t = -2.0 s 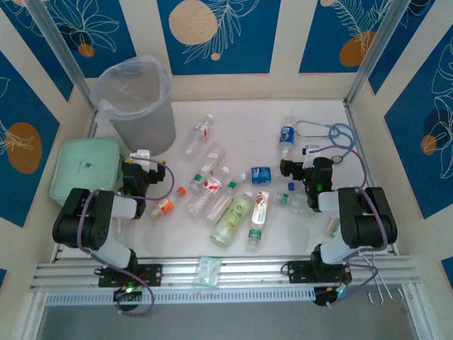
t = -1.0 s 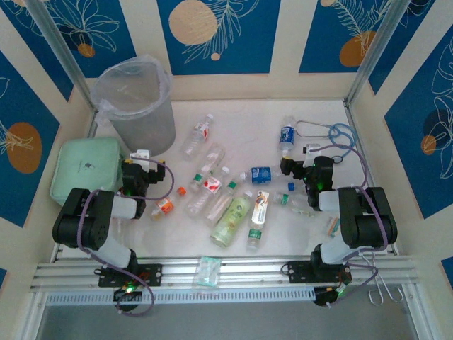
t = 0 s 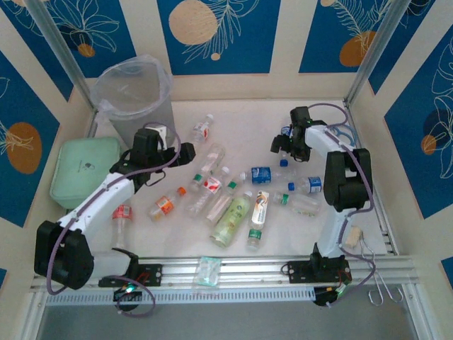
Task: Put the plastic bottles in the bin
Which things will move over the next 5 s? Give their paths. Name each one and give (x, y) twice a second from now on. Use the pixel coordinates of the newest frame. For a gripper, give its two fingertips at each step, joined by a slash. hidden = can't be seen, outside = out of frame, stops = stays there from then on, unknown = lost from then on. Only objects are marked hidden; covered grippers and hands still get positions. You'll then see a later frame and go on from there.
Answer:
large blue-label bottle with blue cap: (287, 140) (281, 136) (248, 130) (238, 140) (233, 139) (201, 112) (150, 70) (126, 62) (136, 96) (142, 118) (145, 124)
robot's left gripper: (170, 154)/(192, 150) (182, 148)/(200, 141) (223, 130)/(231, 123) (228, 135)/(238, 127) (231, 137)/(239, 130) (233, 130)/(238, 127) (165, 62)/(173, 59) (118, 57)/(127, 54) (135, 97)/(143, 96) (135, 107)/(154, 107) (114, 79)/(142, 81)
robot's right gripper: (277, 152)/(298, 157) (282, 148)/(295, 151) (247, 156)/(256, 156) (240, 162)/(248, 162) (237, 159)/(245, 159) (233, 158)/(248, 157) (263, 156)/(284, 159) (274, 164)/(297, 169) (277, 166)/(299, 172) (287, 167)/(310, 178) (306, 182)/(327, 201)

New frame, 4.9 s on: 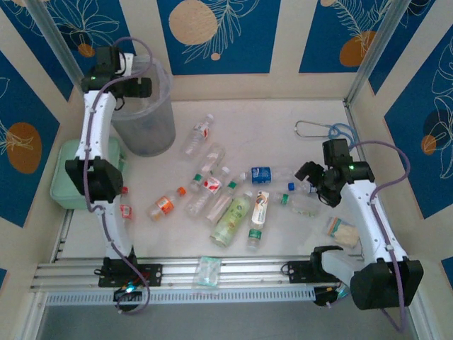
clear bottle with green neck band: (297, 203) (297, 203) (297, 203) (299, 206) (299, 190) (267, 164) (250, 158) (248, 157) (230, 120) (173, 76) hidden
robot's left gripper: (121, 87)/(147, 88) (130, 84)/(160, 91) (170, 138)/(194, 145) (181, 140)/(203, 148) (199, 143)/(219, 151) (236, 154)/(248, 163) (243, 157)/(254, 166) (244, 159)/(251, 164) (237, 139)/(246, 145) (154, 58)/(168, 60) (129, 78)/(142, 76)
robot's right gripper: (303, 179)/(325, 196) (300, 202)/(314, 225) (302, 195)/(311, 219) (309, 194)/(314, 215) (314, 183)/(318, 195) (268, 144)/(277, 151) (250, 144)/(259, 149) (249, 143)/(260, 149) (272, 138)/(289, 149) (277, 147)/(295, 159) (281, 152)/(301, 164)

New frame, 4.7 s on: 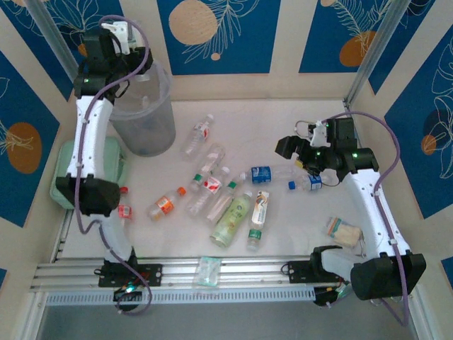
small blue-label bottle with blue cap: (310, 182) (310, 182) (310, 182) (310, 182) (310, 182) (310, 182) (311, 182) (311, 176) (300, 164) (277, 163) (263, 161)
robot's left gripper: (133, 53)/(147, 53) (134, 92)/(147, 91) (135, 112)/(154, 111) (127, 97)/(152, 98) (117, 84)/(146, 86) (180, 137)/(202, 143) (196, 148)/(215, 154) (203, 147)/(222, 153) (235, 153)/(250, 162) (257, 162)/(268, 169) (260, 164)/(267, 167)
robot's right gripper: (278, 150)/(297, 162) (284, 152)/(304, 164) (292, 155)/(312, 168) (310, 158)/(323, 180) (318, 168)/(327, 192) (319, 172)/(328, 195) (320, 173)/(327, 193) (329, 170)/(335, 184) (299, 145)/(308, 153) (266, 148)/(276, 151) (263, 145)/(274, 148)

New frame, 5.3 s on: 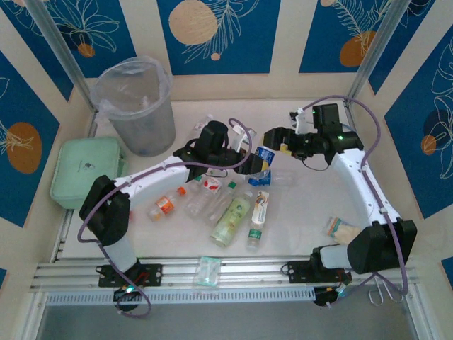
small blue-label bottle with blue cap: (263, 160) (256, 123) (189, 89) (137, 71) (140, 105) hidden hidden hidden hidden hidden hidden
robot's left gripper: (260, 163)/(267, 166) (250, 125)/(258, 130) (170, 76)/(183, 79) (127, 74)/(140, 74) (140, 113)/(151, 114) (135, 112)/(158, 114) (120, 91)/(146, 94) (120, 99)/(150, 104) (182, 141)/(205, 151) (203, 148)/(224, 160) (215, 140)/(234, 153)
robot's right gripper: (263, 142)/(282, 149) (281, 144)/(300, 153) (285, 149)/(304, 159) (286, 149)/(305, 160) (287, 150)/(306, 162) (290, 154)/(310, 166) (295, 163)/(311, 184) (285, 174)/(296, 197) (282, 168)/(290, 191) (287, 171)/(291, 183) (290, 148)/(298, 159)

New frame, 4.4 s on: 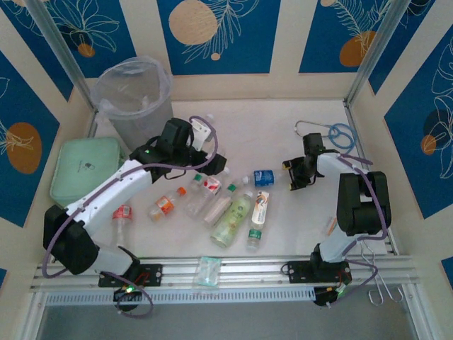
blue-label bottle with white cap: (271, 177) (267, 173) (263, 170) (259, 166) (254, 166) (253, 165) (245, 148) (214, 110) (156, 66) (131, 71) (139, 94)
robot's left gripper: (203, 149)/(224, 161) (211, 141)/(231, 153) (245, 153)/(258, 168) (251, 159)/(263, 173) (254, 158)/(268, 172) (257, 160)/(266, 168) (252, 155)/(261, 161) (220, 94)/(230, 100) (148, 62)/(161, 64) (126, 70)/(138, 70) (136, 97)/(152, 98)
robot's right gripper: (286, 171)/(290, 185) (292, 157)/(298, 169) (268, 147)/(276, 151) (260, 147)/(268, 149) (256, 147)/(263, 150) (257, 146)/(265, 149) (273, 143)/(285, 150) (280, 147)/(293, 155) (280, 151)/(293, 159) (280, 153)/(294, 162) (278, 156)/(293, 164)

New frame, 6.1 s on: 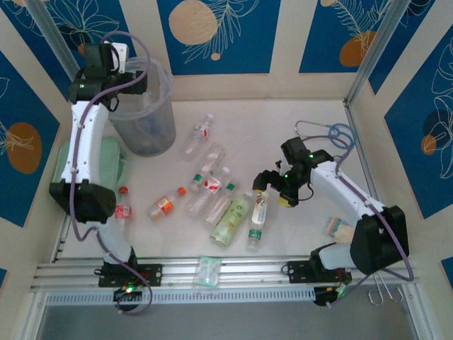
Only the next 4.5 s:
white-label bottle with green band: (258, 219) (258, 219) (259, 220) (269, 203) (248, 183) (246, 177) (223, 156) (184, 124) (146, 92) (137, 94)
robot's left gripper: (112, 75)/(141, 78) (174, 119)/(199, 127) (196, 148)/(216, 151) (208, 151)/(226, 155) (239, 168)/(253, 177) (244, 168)/(253, 174) (243, 151)/(252, 158) (172, 70)/(185, 74) (125, 61)/(139, 63) (133, 89)/(147, 92)
robot's right gripper: (257, 192)/(279, 202) (257, 195)/(276, 205) (261, 196)/(275, 203) (273, 179)/(284, 187) (253, 154)/(261, 161) (251, 150)/(258, 156) (266, 141)/(278, 153) (275, 151)/(287, 164) (277, 159)/(290, 172) (277, 162)/(291, 175)

